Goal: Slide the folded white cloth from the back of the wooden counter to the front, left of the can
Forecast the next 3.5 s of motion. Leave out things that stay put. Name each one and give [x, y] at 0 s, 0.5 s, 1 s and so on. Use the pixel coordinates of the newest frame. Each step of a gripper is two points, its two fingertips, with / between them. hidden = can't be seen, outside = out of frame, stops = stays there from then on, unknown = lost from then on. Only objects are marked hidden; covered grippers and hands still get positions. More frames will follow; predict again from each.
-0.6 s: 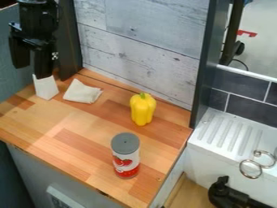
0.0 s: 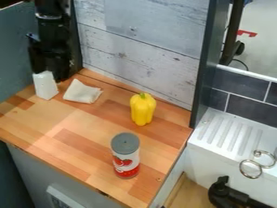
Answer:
folded white cloth: [82, 92] [82, 92] [82, 92] [82, 94] [76, 100] [70, 135] [71, 133] [73, 130]
black robot gripper: [39, 74]/[61, 80] [49, 81]/[71, 86] [60, 88]/[81, 92] [65, 94]/[86, 98] [60, 103]/[81, 108] [50, 138]/[74, 144] [51, 124]/[76, 129] [42, 94]/[67, 101]

